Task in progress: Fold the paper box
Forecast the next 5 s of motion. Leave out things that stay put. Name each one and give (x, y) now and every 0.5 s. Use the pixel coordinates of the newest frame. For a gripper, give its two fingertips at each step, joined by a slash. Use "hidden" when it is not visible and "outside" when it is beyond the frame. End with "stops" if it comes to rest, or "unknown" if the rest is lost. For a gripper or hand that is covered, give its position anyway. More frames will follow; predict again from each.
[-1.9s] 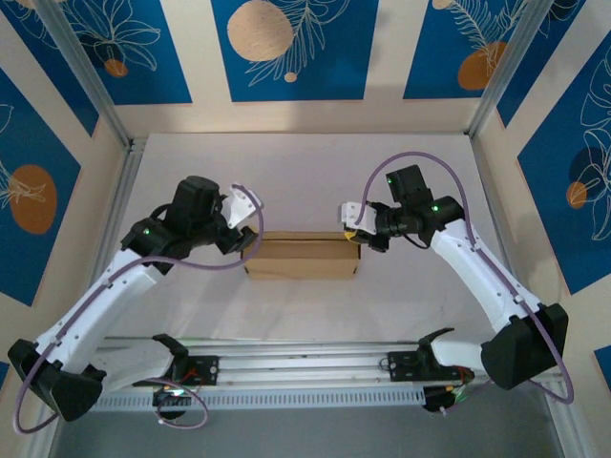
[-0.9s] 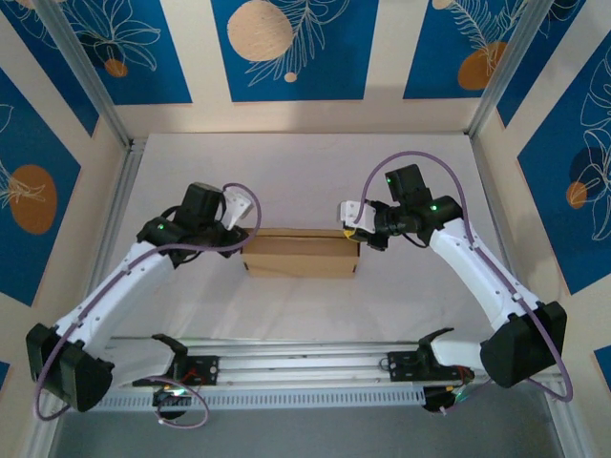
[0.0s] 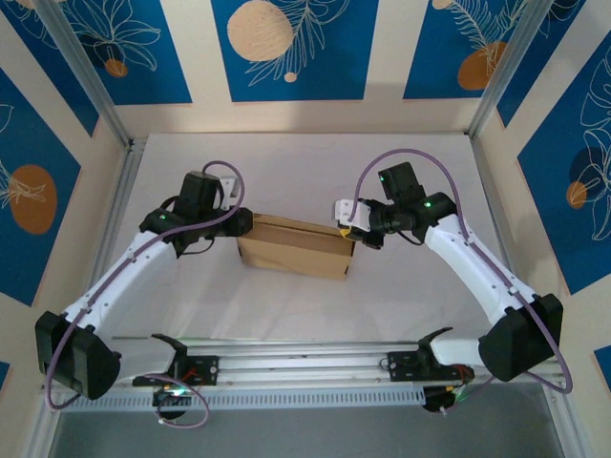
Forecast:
robot's left gripper: (243, 220)/(252, 220) (238, 221)/(249, 222) (226, 214)/(241, 220) (238, 228)/(238, 228) (236, 229)/(236, 229) (237, 228)/(237, 228) (237, 226)/(237, 226) (238, 224)/(238, 224) (240, 225)/(240, 225) (242, 229)/(242, 229) (247, 231)/(247, 231)
robot's right gripper: (342, 232)/(342, 231) (342, 229)/(342, 229) (342, 229)/(342, 229) (342, 229)/(342, 229) (341, 234)/(342, 223) (352, 226)/(356, 214) (356, 232)/(358, 228) (353, 229)/(353, 228) (352, 221)/(353, 220) (354, 226)/(355, 226) (358, 224)/(359, 224)

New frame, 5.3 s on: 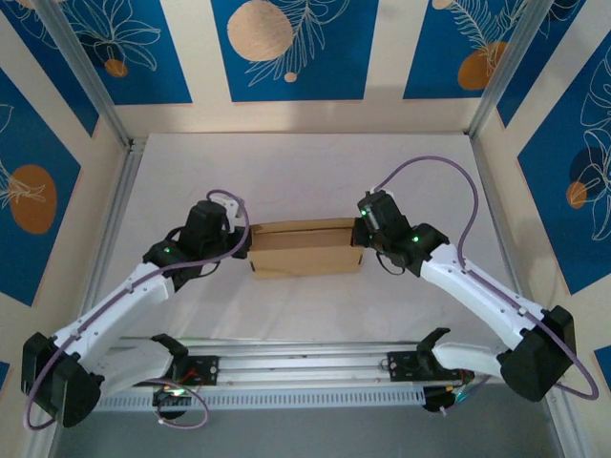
robot's left gripper: (250, 233)/(250, 234) (250, 234)/(251, 234) (252, 233)/(252, 233) (252, 233)/(252, 233) (252, 233)/(252, 233) (253, 236)/(253, 236) (252, 234)/(253, 235) (252, 234)/(252, 234) (252, 233)/(252, 233) (247, 236)/(256, 238) (241, 232)/(263, 240)
robot's right gripper: (362, 226)/(363, 226) (363, 227)/(364, 227) (365, 227)/(366, 227) (365, 226)/(366, 226) (365, 228)/(366, 228) (366, 235)/(367, 235) (361, 237)/(380, 236) (371, 208)/(384, 211) (355, 219)/(366, 223) (359, 227)/(366, 229) (358, 226)/(366, 228)

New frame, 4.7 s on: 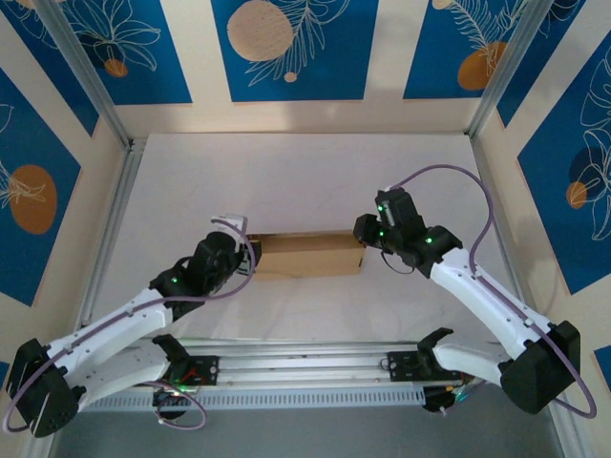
robot's left gripper: (240, 238)/(257, 242) (244, 229)/(266, 237) (239, 223)/(256, 220) (250, 227)/(255, 225) (250, 229)/(254, 227) (248, 232)/(255, 231) (247, 232)/(251, 232) (248, 244)/(253, 244) (245, 245)/(255, 245) (244, 244)/(256, 245) (243, 250)/(254, 249)
robot's right gripper: (359, 227)/(366, 229) (358, 227)/(366, 229) (358, 227)/(365, 229) (357, 228)/(365, 230) (357, 228)/(365, 230) (357, 228)/(368, 230) (353, 228)/(365, 230) (352, 231)/(365, 233) (352, 231)/(369, 232) (349, 244)/(365, 245) (349, 245)/(362, 248)

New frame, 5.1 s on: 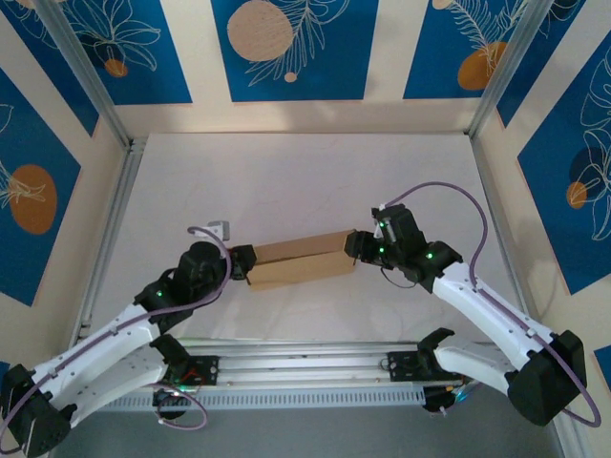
robot's left gripper: (243, 251)/(254, 250) (241, 247)/(259, 247) (230, 256)/(254, 257) (227, 280)/(248, 278) (229, 277)/(248, 276) (229, 259)/(252, 257) (234, 263)/(250, 259) (238, 264)/(251, 260) (238, 259)/(255, 256) (241, 262)/(256, 261) (234, 281)/(253, 279)
robot's right gripper: (349, 245)/(362, 248) (347, 242)/(360, 247) (348, 245)/(360, 251) (347, 245)/(359, 250) (347, 244)/(359, 250) (346, 244)/(358, 249) (345, 243)/(357, 248) (348, 242)/(355, 245) (346, 241)/(359, 246) (349, 252)/(362, 256) (353, 273)/(368, 275)

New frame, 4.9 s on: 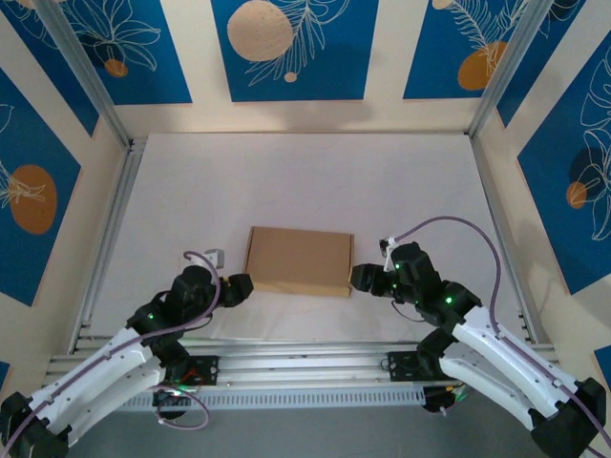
brown cardboard box: (299, 261) (299, 261) (301, 253) stops
robot's left gripper: (236, 281)/(251, 279) (231, 264)/(252, 259) (249, 254)/(266, 250) (238, 242)/(266, 236) (192, 199)/(230, 204) (175, 220)/(209, 221) (187, 216)/(219, 220) stops
robot's right gripper: (352, 273)/(367, 274) (352, 264)/(368, 270) (342, 251)/(353, 256) (341, 237)/(369, 249) (362, 190)/(395, 191) (383, 218)/(415, 215) (387, 212)/(416, 211) stops

